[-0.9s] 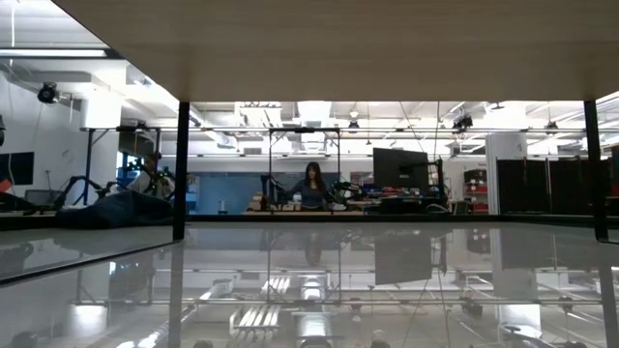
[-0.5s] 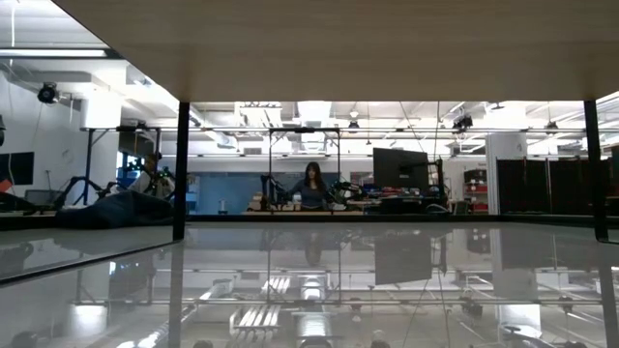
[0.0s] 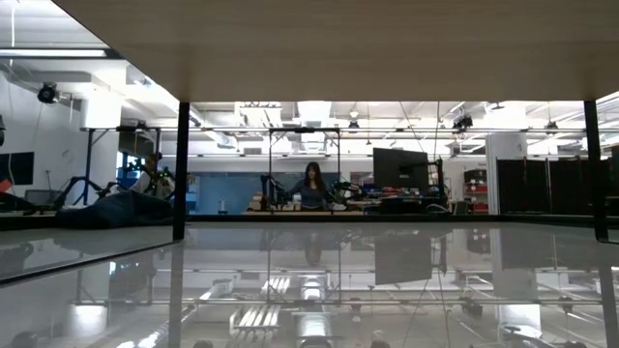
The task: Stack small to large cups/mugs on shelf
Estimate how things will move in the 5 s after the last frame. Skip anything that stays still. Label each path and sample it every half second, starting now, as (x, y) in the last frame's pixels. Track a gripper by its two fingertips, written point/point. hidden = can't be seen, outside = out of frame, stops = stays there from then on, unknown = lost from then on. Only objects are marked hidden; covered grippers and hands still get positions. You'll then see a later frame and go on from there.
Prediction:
left gripper: outside outside outside outside outside (130, 20)/(139, 36) (141, 62)/(149, 78) (146, 82)/(154, 98) (151, 102)/(159, 118) stops
right gripper: outside outside outside outside outside outside (507, 73)/(499, 87) (506, 80)/(498, 93) (505, 87)/(497, 100) stops

